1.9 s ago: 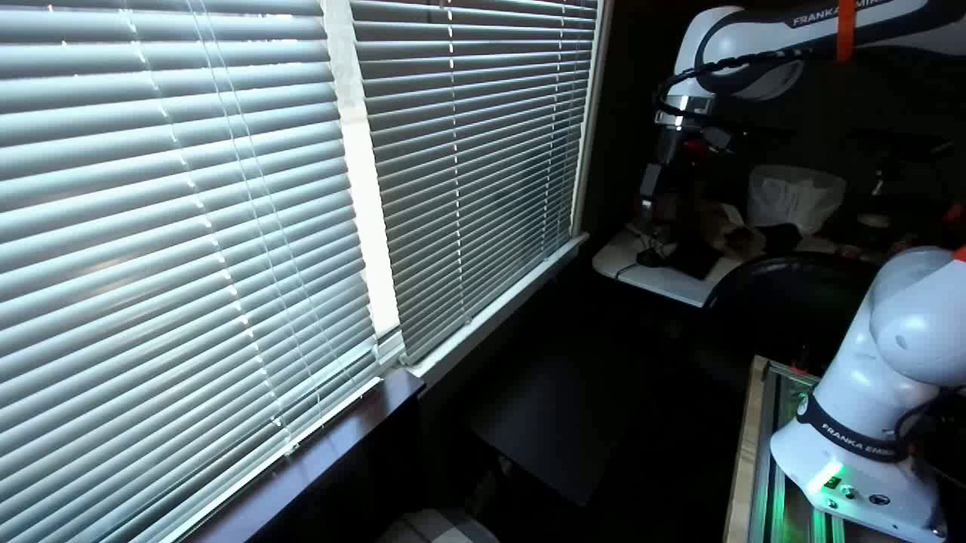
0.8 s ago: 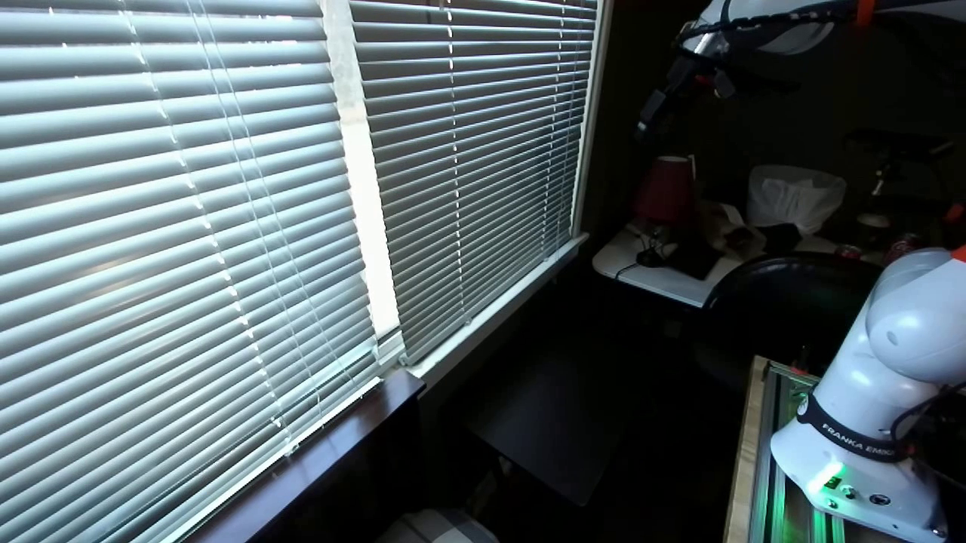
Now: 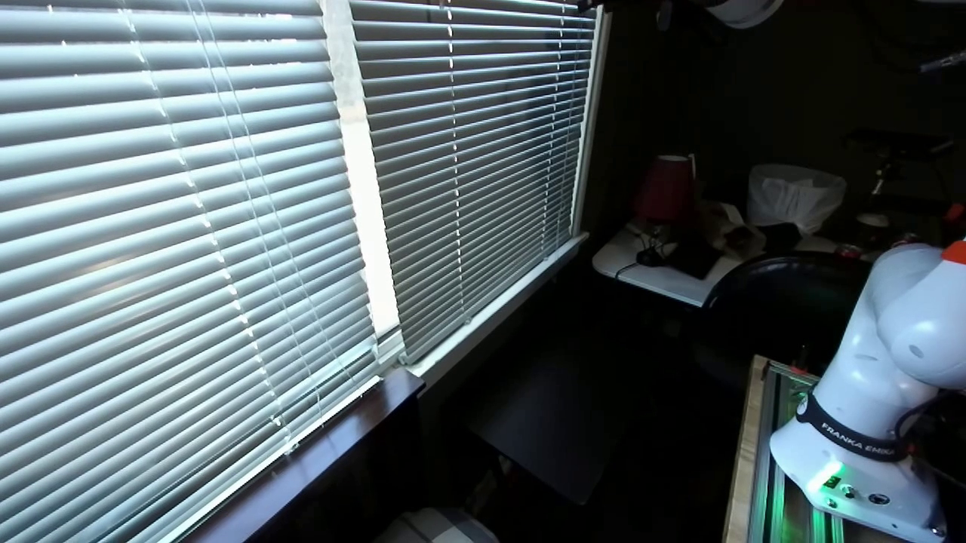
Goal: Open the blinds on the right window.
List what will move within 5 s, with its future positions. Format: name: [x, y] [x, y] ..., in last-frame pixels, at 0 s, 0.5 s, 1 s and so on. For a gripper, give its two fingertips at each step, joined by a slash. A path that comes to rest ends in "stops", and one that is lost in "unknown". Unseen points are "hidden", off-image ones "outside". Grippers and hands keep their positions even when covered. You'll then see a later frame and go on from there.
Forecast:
white slatted blinds: [468, 154] [468, 154] [467, 154] [466, 154] [465, 154] [469, 154] [465, 150] [461, 133] [467, 103] [467, 70] [465, 35]
white pull cord: [568, 128] [568, 128] [567, 128] [567, 128] [566, 128] [579, 145] [581, 158] [564, 177] [577, 194] [596, 218] [601, 227]
gripper: [604, 8]/[580, 9] [600, 9]/[574, 10] [594, 5]/[569, 3] [574, 6]/[563, 5] [573, 19]/[572, 19] [588, 23]/[587, 23] [588, 45]/[588, 45] [573, 98]/[572, 98] [574, 162]/[573, 162] [597, 223]/[597, 223] [603, 260]/[603, 261]

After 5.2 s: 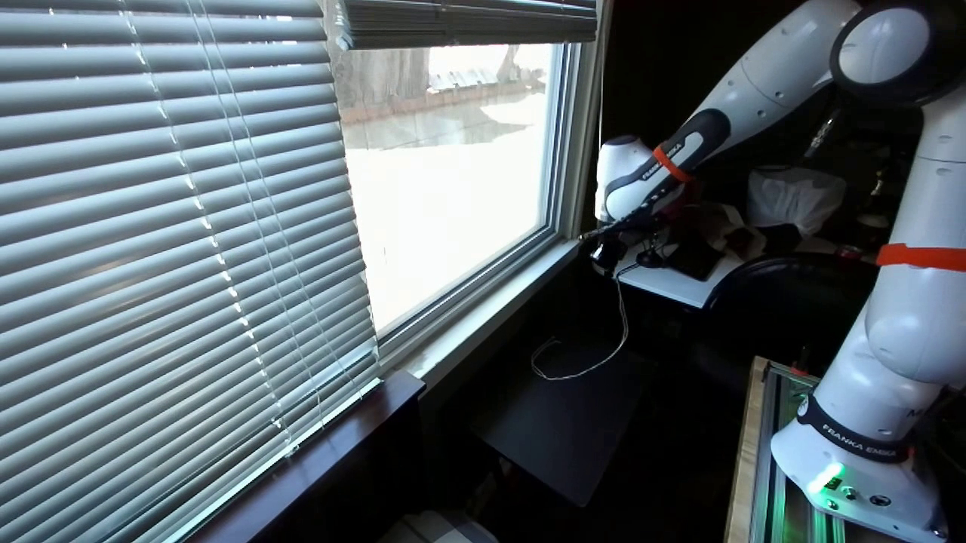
white slatted blinds: [465, 21] [475, 7] [470, 5] [473, 5] [477, 5] [472, 5] [475, 5] [473, 5] [471, 5] [503, 2] hidden
white pull cord: [602, 229] [587, 232] [556, 237] [569, 234] stops
gripper: [609, 275]/[608, 275] [610, 295]/[609, 296] [610, 287]/[594, 295] [615, 219]/[590, 226] [626, 126]/[601, 129] [622, 62]/[599, 64] [603, 35]/[580, 37] [583, 36]/[570, 38] [572, 40]/[572, 41] [569, 55]/[568, 55] [566, 109]/[565, 109]

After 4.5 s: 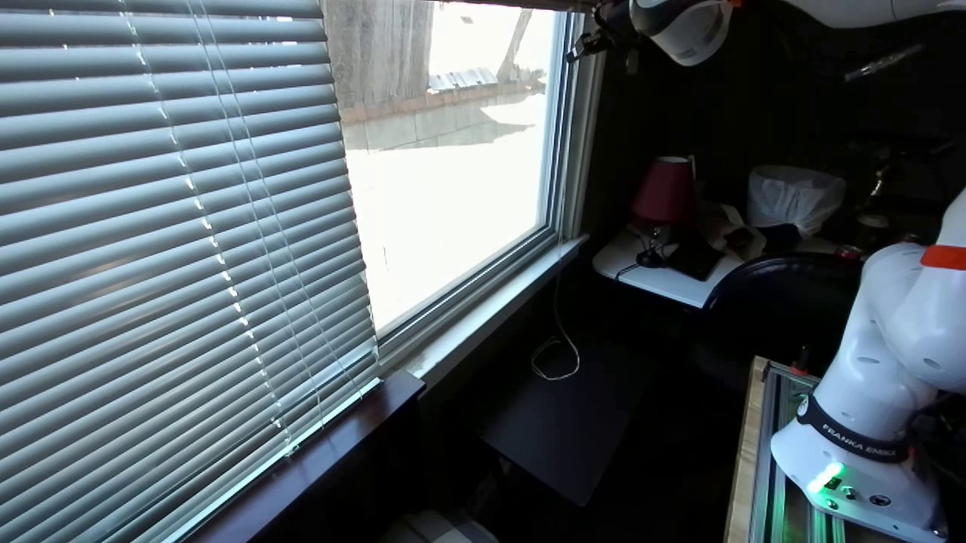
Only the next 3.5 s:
white pull cord: [558, 234] [566, 231] [573, 229] [580, 226] [585, 223] [598, 203] [574, 189] [566, 189]
gripper: [568, 57]/[568, 58] [566, 113]/[565, 113] [569, 158]/[568, 158] [573, 197]/[572, 197] [579, 228]/[578, 228] [590, 265]/[586, 268] [613, 268]/[601, 278] [641, 224]/[626, 236]

